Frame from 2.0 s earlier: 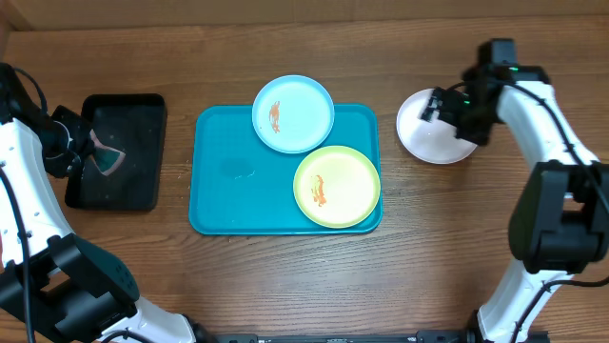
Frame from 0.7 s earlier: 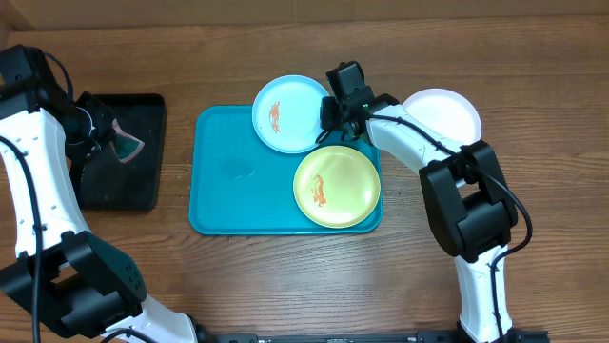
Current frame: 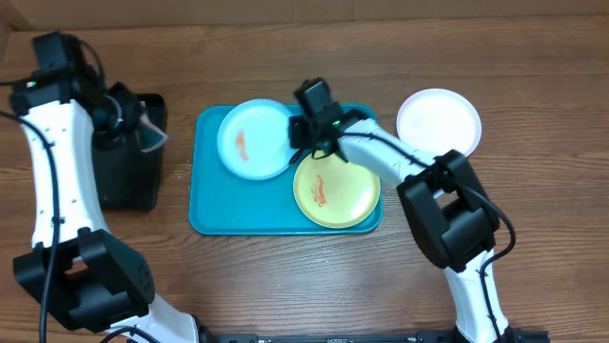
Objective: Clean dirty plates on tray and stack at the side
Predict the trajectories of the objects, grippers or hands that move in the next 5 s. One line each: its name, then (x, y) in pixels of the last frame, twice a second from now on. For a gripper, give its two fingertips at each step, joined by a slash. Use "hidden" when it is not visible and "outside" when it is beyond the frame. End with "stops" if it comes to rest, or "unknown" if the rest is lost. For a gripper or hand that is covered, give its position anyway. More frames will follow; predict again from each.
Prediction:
light blue plate: (258, 139) (252, 153) (253, 153) (253, 152) (254, 154) (253, 155) (250, 156) (247, 156) (244, 136) (226, 118) (256, 112)
green and pink sponge: (147, 131) (201, 140) (236, 135) (255, 143) (245, 159) (231, 163) (223, 161) (216, 158) (147, 131) (93, 139) (96, 141)
robot's left gripper: (140, 125)/(140, 125) (196, 135)/(196, 135) (243, 128)/(243, 128) (251, 135)/(251, 135) (240, 158)/(240, 158) (223, 143)/(223, 143) (255, 142)/(256, 142) (202, 155)/(202, 155) (135, 102)/(135, 102) (81, 136)/(81, 136) (85, 133)/(85, 133)
robot's right gripper: (298, 132)/(298, 132) (294, 148)/(294, 148) (295, 148)/(295, 148) (295, 148)/(295, 148) (295, 149)/(295, 149) (295, 149)/(295, 149) (296, 150)/(296, 150) (290, 150)/(290, 150) (291, 130)/(291, 130) (247, 91)/(247, 91) (250, 85)/(250, 85)

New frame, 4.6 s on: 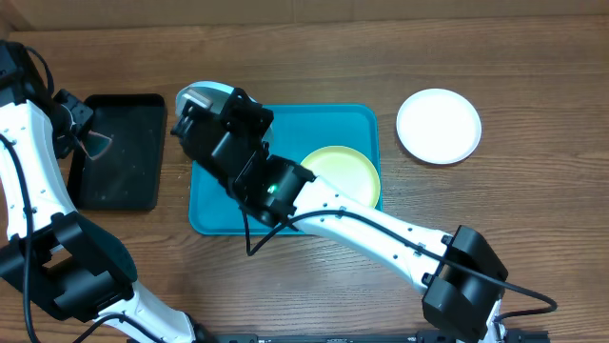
light blue plate: (224, 119) (265, 111) (344, 88) (461, 99) (438, 124) stops
yellow plate: (337, 187) (337, 187) (337, 187) (337, 187) (337, 187) (337, 187) (337, 187) (335, 188) (331, 189) (312, 178) (297, 160)
green and pink sponge: (93, 142) (96, 140) (98, 139) (100, 137) (100, 137) (100, 137) (101, 136) (103, 136) (103, 136) (123, 119) (231, 109)
robot's left gripper: (82, 135)/(82, 135) (85, 133)/(85, 133) (87, 133)/(88, 132) (90, 131)/(90, 131) (90, 131)/(90, 131) (90, 131)/(90, 130) (91, 130)/(92, 130) (91, 129)/(92, 129) (92, 129)/(92, 129) (119, 115)/(119, 115) (232, 106)/(232, 105)
robot's right gripper: (244, 93)/(244, 93) (257, 92)/(257, 92) (395, 81)/(395, 81) (501, 118)/(501, 118) (445, 118)/(461, 125) (352, 145)/(375, 137) (355, 164)/(376, 153) (362, 182)/(378, 176) (360, 192)/(374, 190) (348, 173)/(350, 173) (335, 159)/(335, 159)

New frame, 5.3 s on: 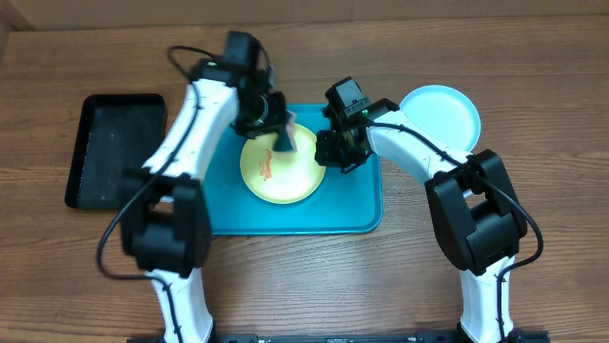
yellow plate: (283, 163) (285, 161) (289, 160) (291, 160) (284, 156) (282, 132) (280, 103) (288, 99) (290, 94) (339, 96) (423, 102)
green and pink sponge: (285, 133) (269, 147) (266, 156) (281, 153) (225, 140) (132, 117) (103, 159) (118, 166) stops
robot's left gripper: (282, 129)/(283, 129) (282, 155)/(283, 155) (264, 144)/(265, 144) (293, 152)/(293, 152) (227, 137)/(227, 137) (94, 110)/(94, 110) (102, 158)/(102, 157) (98, 169)/(122, 139) stops
robot's right gripper: (324, 161)/(324, 161) (327, 161)/(327, 161) (330, 162)/(330, 162) (333, 162)/(333, 162) (329, 165)/(329, 165) (326, 115)/(326, 115) (315, 93)/(315, 93) (320, 83)/(320, 83) (311, 77)/(311, 77) (366, 83)/(366, 83) (506, 113)/(506, 113)

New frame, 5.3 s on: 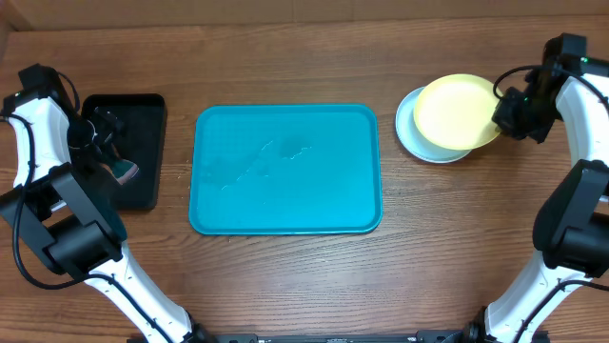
yellow plate: (458, 111) (439, 124) stops
robot's left gripper: (97, 169)/(124, 135) (100, 165)/(128, 131) (72, 151)/(108, 113) (86, 175)/(134, 141) (111, 233)/(166, 207) (117, 239)/(170, 213) stops
robot's right gripper: (496, 130)/(497, 130) (444, 120)/(469, 132) (418, 109)/(461, 122) (442, 155)/(494, 160) (445, 162)/(497, 161) (439, 157)/(488, 158) (421, 146)/(469, 145) (418, 177)/(465, 163) (422, 196)/(469, 181) (433, 197)/(481, 189) (434, 196)/(483, 189)

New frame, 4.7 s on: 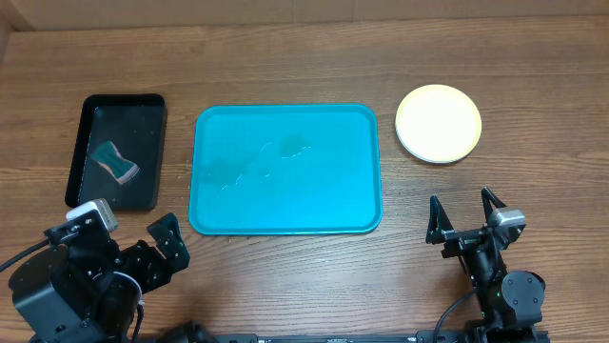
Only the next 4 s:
robot's left gripper: (120, 243)/(172, 217) (120, 243)/(172, 217) (128, 241)/(180, 218) (181, 187)/(237, 209) (174, 187)/(226, 191) (172, 202)/(221, 200) stops

